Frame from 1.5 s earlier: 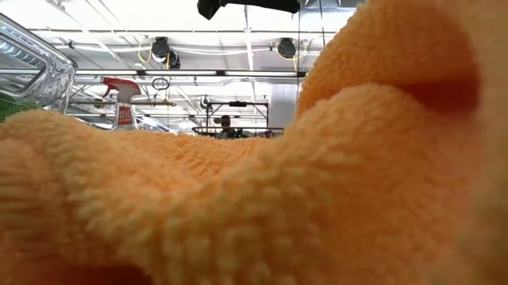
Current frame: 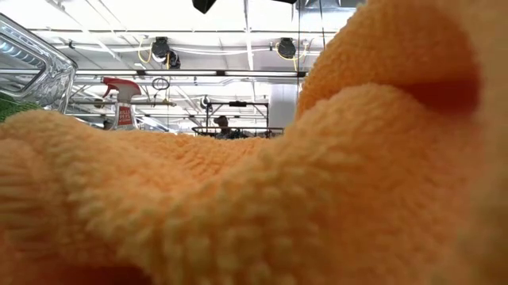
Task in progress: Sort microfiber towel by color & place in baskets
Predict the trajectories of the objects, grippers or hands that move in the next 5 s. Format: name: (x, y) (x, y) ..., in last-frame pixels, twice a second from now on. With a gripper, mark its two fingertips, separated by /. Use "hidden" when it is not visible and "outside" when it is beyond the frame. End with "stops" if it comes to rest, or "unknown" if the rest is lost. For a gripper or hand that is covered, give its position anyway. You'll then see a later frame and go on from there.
orange microfiber towel: (294, 186) (294, 186) (294, 186) (294, 186) (292, 198) (291, 210) (309, 200) (337, 130) (341, 59) (346, 47) (347, 39)
robot's left gripper: outside outside outside (304, 26)/outside (277, 117)/(335, 31) (296, 237)/(351, 232) (326, 221)/(329, 221) (338, 88)/(340, 86) (331, 18)/(333, 17) (337, 15)/(338, 14) outside
robot's right gripper: outside outside outside outside outside outside outside outside outside (408, 26)/(396, 32) (412, 38)/(388, 33)

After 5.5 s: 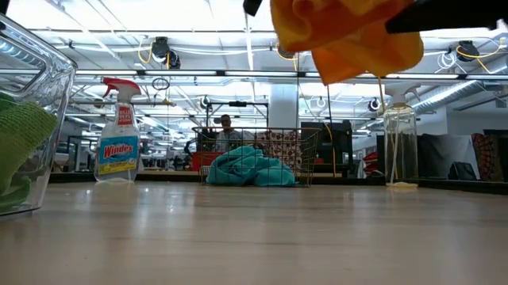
orange microfiber towel: (349, 28) (353, 17) (359, 20) (376, 10) (435, 10) (484, 16) hidden hidden hidden hidden hidden
robot's right gripper: (385, 46)/(376, 15) (365, 42)/outside (366, 28)/(369, 6) (378, 5)/(378, 4) outside outside outside outside outside outside outside

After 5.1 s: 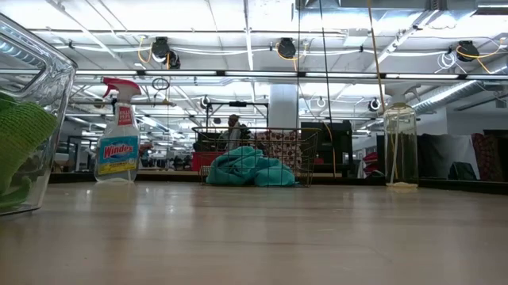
robot's left gripper: outside outside outside outside outside outside outside outside (298, 7)/outside (281, 43)/(282, 43) (243, 67)/(243, 67)
robot's right gripper: outside outside outside outside outside outside outside outside outside (382, 39)/(382, 39) (389, 88)/(389, 88)

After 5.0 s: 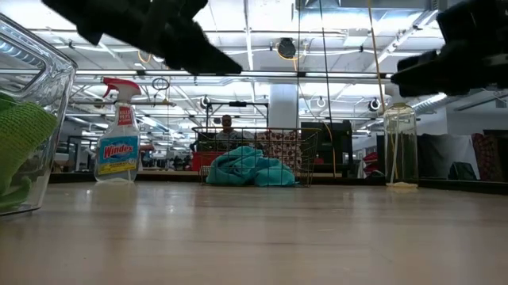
robot's left gripper: (243, 67)/(243, 67) (211, 88)/(211, 88) (190, 88)/(190, 88) (164, 84)/(164, 84) (154, 81)/(153, 81) (145, 73)/(145, 73) (134, 68)/(134, 68) (121, 65)/(121, 65) (123, 58)/(123, 58) (123, 61)/(123, 61) (123, 66)/(123, 66)
robot's right gripper: (389, 88)/(389, 88) (398, 103)/(398, 103) (394, 106)/(394, 106) (398, 103)/(398, 103) (399, 102)/(399, 102) (409, 94)/(409, 94) (419, 86)/(418, 86) (423, 68)/(423, 68) (418, 71)/(418, 71) stops

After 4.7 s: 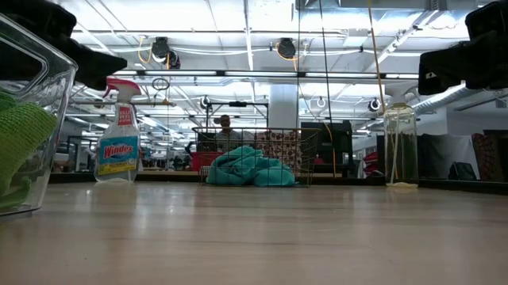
robot's right gripper: (420, 71)/(420, 71) (419, 72)/(419, 72) (408, 78)/(408, 78) stops

